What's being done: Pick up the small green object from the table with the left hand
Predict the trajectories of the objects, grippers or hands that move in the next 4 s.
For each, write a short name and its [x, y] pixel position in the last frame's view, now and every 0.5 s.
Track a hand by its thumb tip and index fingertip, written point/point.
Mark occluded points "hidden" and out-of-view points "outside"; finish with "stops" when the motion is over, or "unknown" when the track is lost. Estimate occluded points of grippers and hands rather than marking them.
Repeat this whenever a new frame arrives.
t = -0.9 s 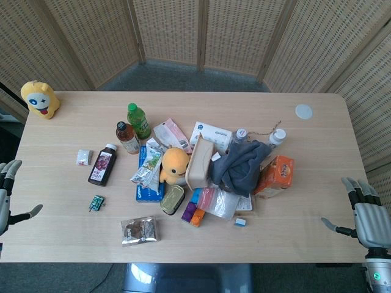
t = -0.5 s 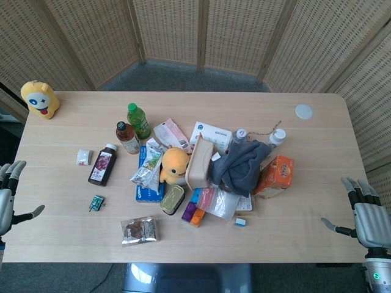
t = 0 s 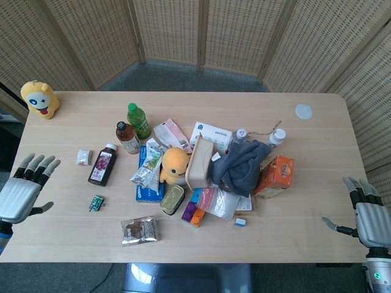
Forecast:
left robot hand: [53, 203]/[59, 161] [75, 198]/[92, 186] [93, 206]/[112, 193] [100, 206]/[121, 199] [103, 206]/[114, 202] [108, 205]/[116, 201] [106, 195]/[114, 191] [106, 180]/[114, 175] [106, 167]/[114, 161]

